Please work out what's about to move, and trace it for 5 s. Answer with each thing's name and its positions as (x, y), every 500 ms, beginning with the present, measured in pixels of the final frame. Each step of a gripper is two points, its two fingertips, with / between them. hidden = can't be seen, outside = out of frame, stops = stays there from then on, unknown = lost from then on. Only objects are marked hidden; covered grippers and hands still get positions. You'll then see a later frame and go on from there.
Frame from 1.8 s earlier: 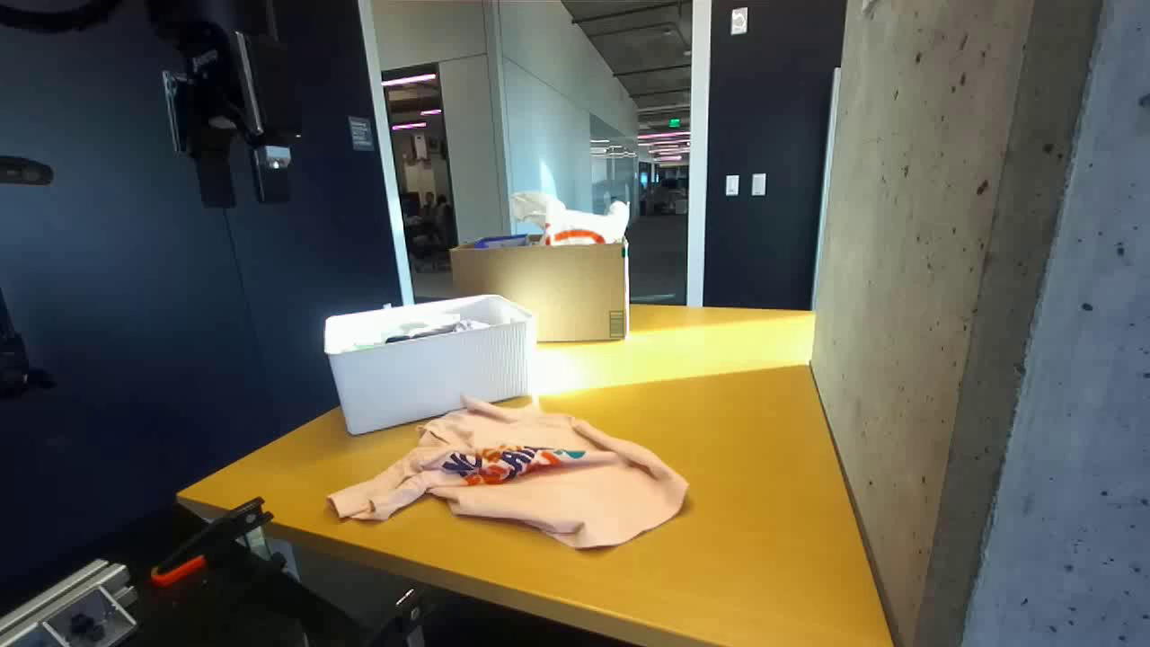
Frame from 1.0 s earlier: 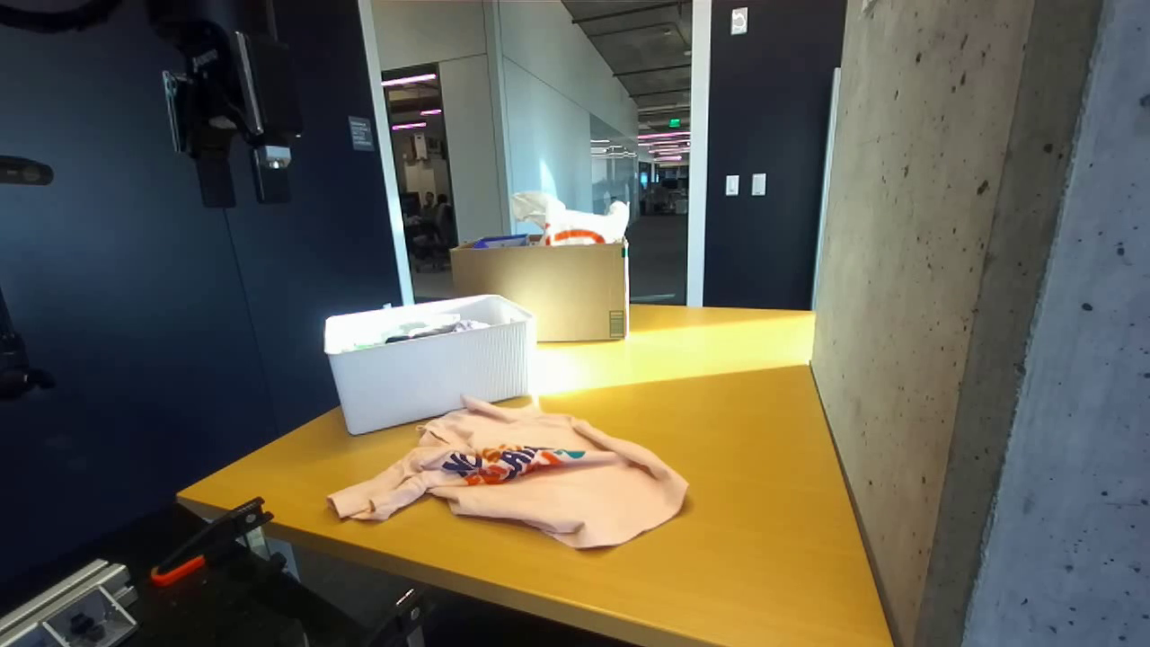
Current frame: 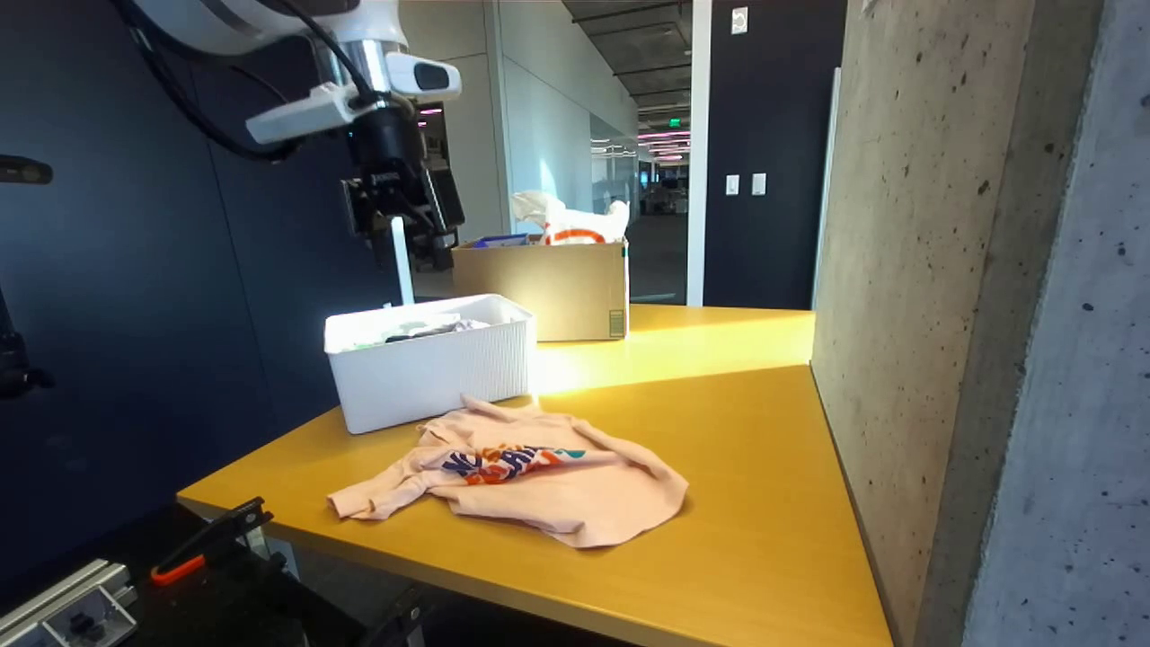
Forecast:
pink printed shirt: (521, 474) (521, 474) (521, 474) (521, 474) (521, 474) (521, 474) (521, 474) (508, 477) (492, 480) stops
gripper: (445, 267)/(392, 268) (458, 346)/(409, 339) (463, 356)/(414, 349) (413, 369)/(368, 361) (375, 424)/(336, 412) (401, 442)/(363, 428) (404, 472)/(366, 456) (385, 489)/(351, 473) (365, 484)/(353, 478) (363, 478)/(363, 478) (375, 454)/(375, 454)

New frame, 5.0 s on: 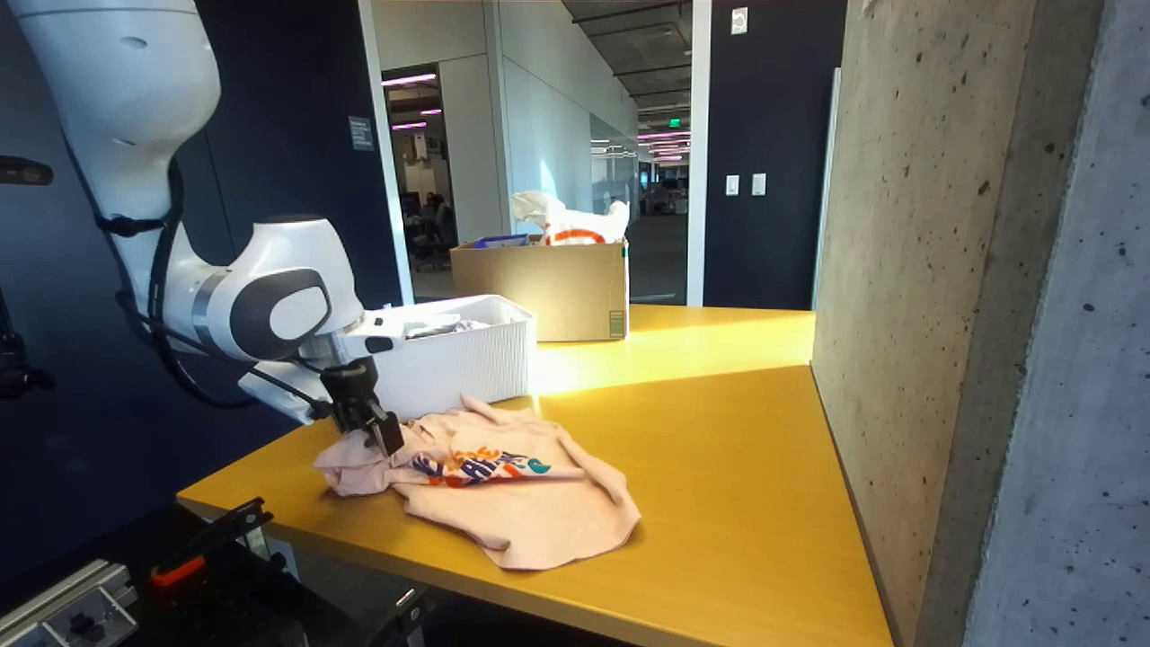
pink printed shirt: (491, 482) (498, 480) (510, 482) (515, 487) (520, 492) stops
gripper: (375, 454)/(375, 454) (397, 409)/(397, 409) (467, 393)/(467, 393) (510, 419)/(510, 419) (505, 484)/(505, 484) (504, 485)/(489, 470) (529, 393)/(495, 372) (508, 372)/(462, 368) (518, 375)/(469, 385) (528, 363)/(481, 376) (516, 386)/(470, 396)

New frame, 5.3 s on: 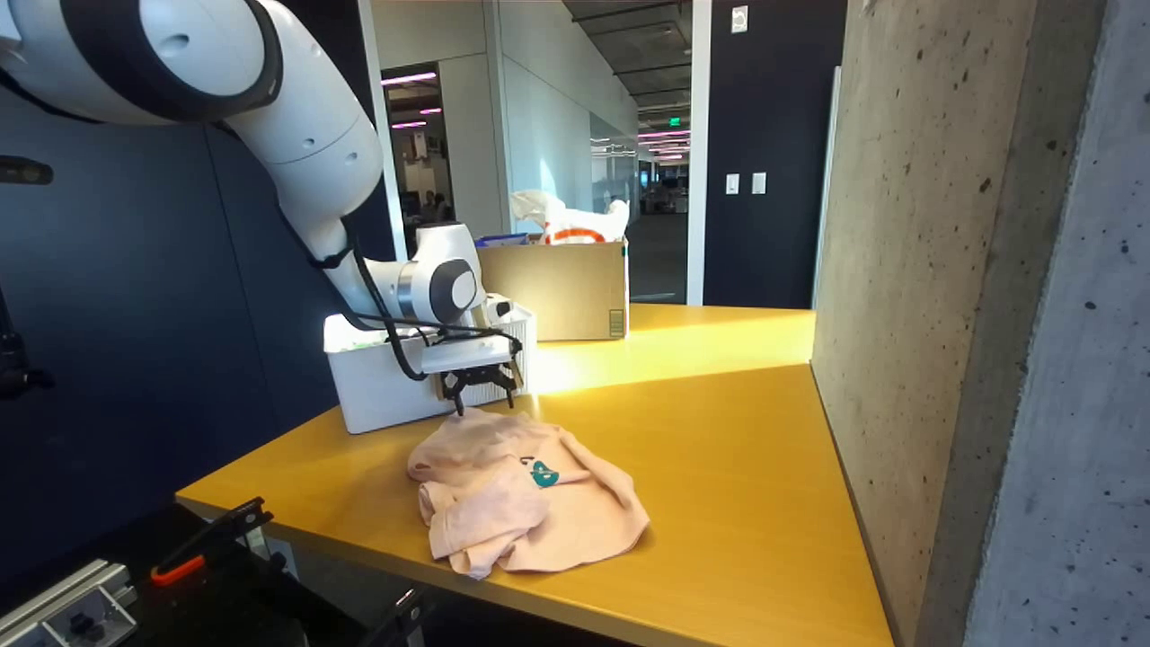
pink printed shirt: (521, 494) (522, 494) (523, 492) (522, 490) (520, 483) (523, 496) (526, 509) (522, 515) (517, 521) stops
gripper: (511, 405)/(465, 413) (507, 415)/(469, 420) (494, 419)/(482, 420) (494, 422)/(494, 422) (497, 368)/(497, 368) (483, 407)/(483, 407) (496, 467)/(496, 467) (499, 491)/(479, 486) (559, 465)/(516, 448) (583, 434)/(548, 396) (620, 438)/(588, 394)

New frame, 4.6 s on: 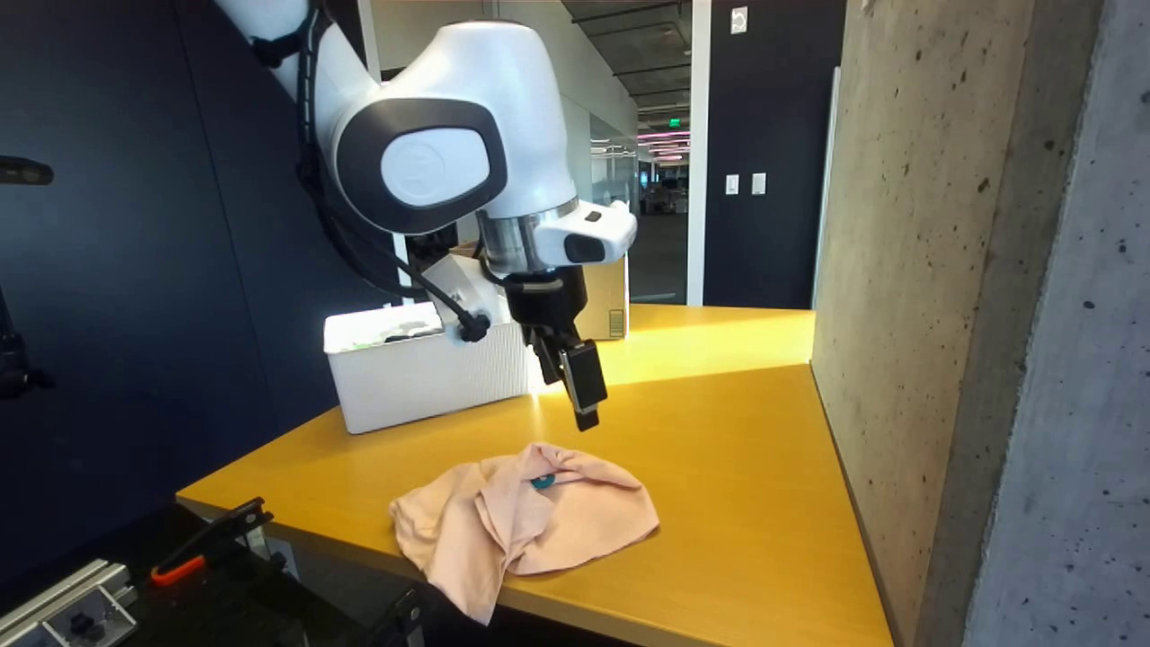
pink printed shirt: (516, 523) (516, 523) (516, 523) (515, 523) (521, 519) (544, 510) (536, 494) (511, 492) (505, 512) stops
gripper: (587, 425)/(554, 385) (623, 450)/(591, 405) (624, 504)/(594, 457) (632, 536)/(603, 489) (628, 519)/(615, 500) (647, 464)/(645, 462) (578, 394)/(576, 392) (446, 425)/(445, 424) (475, 484)/(474, 482) (490, 504)/(482, 490) (465, 510)/(456, 483)

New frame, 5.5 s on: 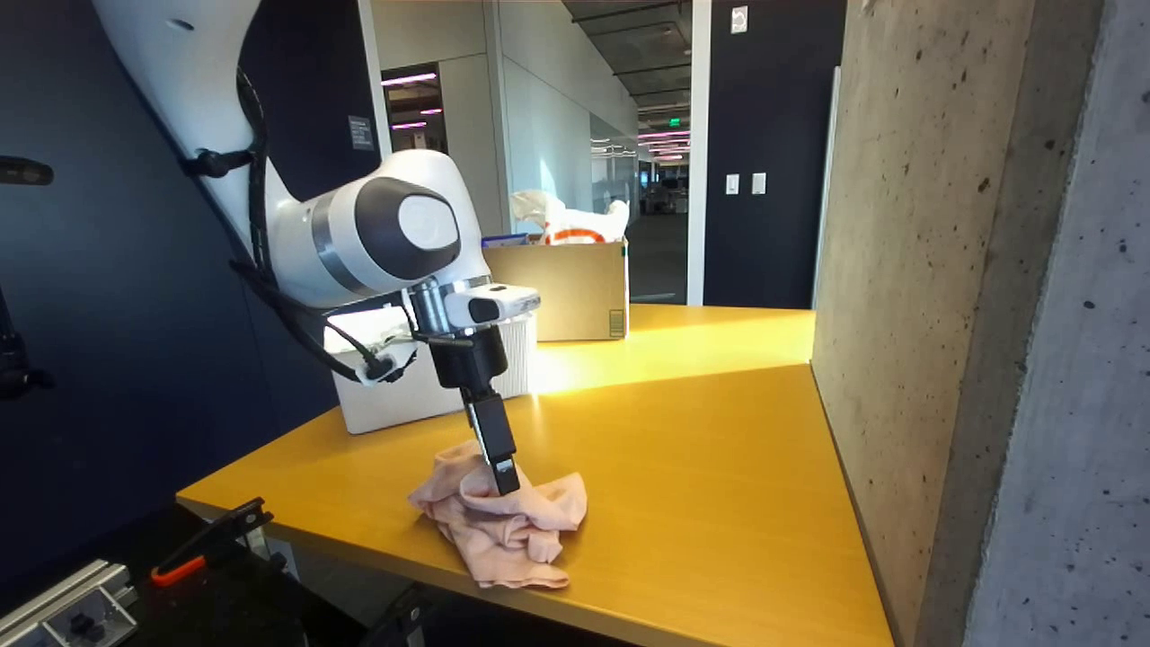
pink printed shirt: (501, 518) (501, 518) (503, 515) (506, 505) (518, 462) (529, 324) (483, 218) (456, 232) (470, 289) (465, 311) (460, 324)
gripper: (509, 488)/(496, 463) (518, 530)/(502, 499) (528, 547)/(513, 511) (528, 532)/(520, 512) (535, 476)/(535, 476) (553, 327)/(553, 327) (510, 207)/(510, 207) (476, 225)/(476, 225) (498, 288)/(498, 288) (487, 309)/(486, 310) (496, 298)/(478, 302)

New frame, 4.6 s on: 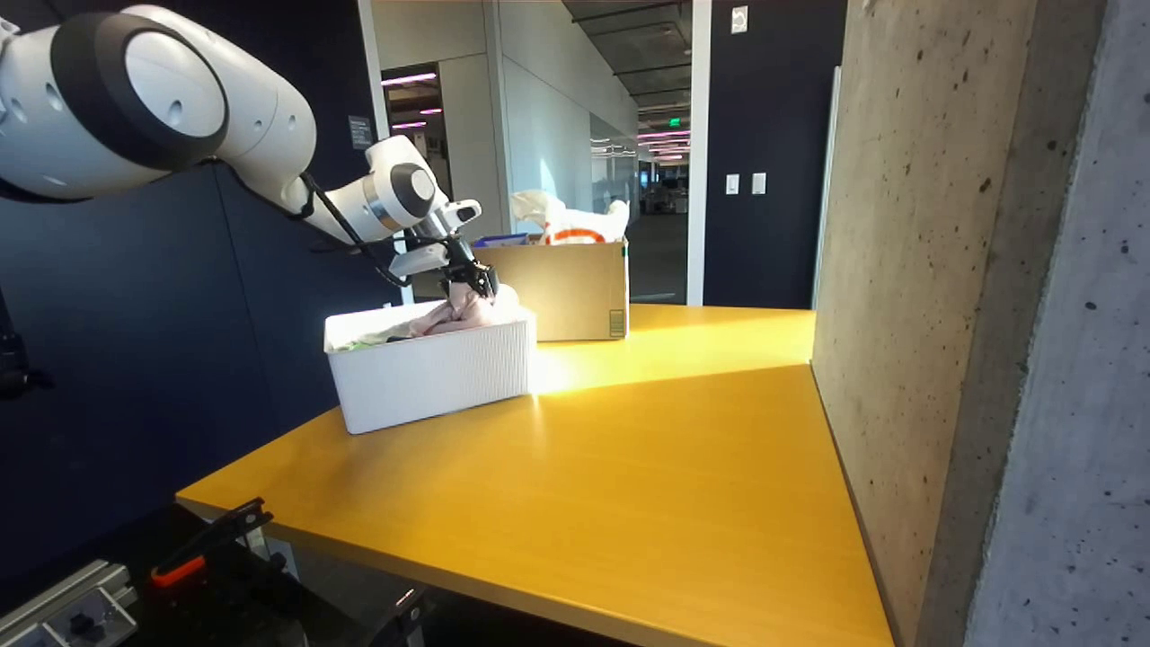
gripper: (492, 311)/(488, 312) (493, 294)/(471, 299) (448, 297)/(417, 304) (394, 303)/(364, 309) (437, 333)/(406, 337) (440, 340)/(406, 348) (425, 329)/(388, 341) (428, 319)/(388, 336) (422, 327)/(379, 345) (415, 347)/(373, 364) (409, 358)/(392, 365)

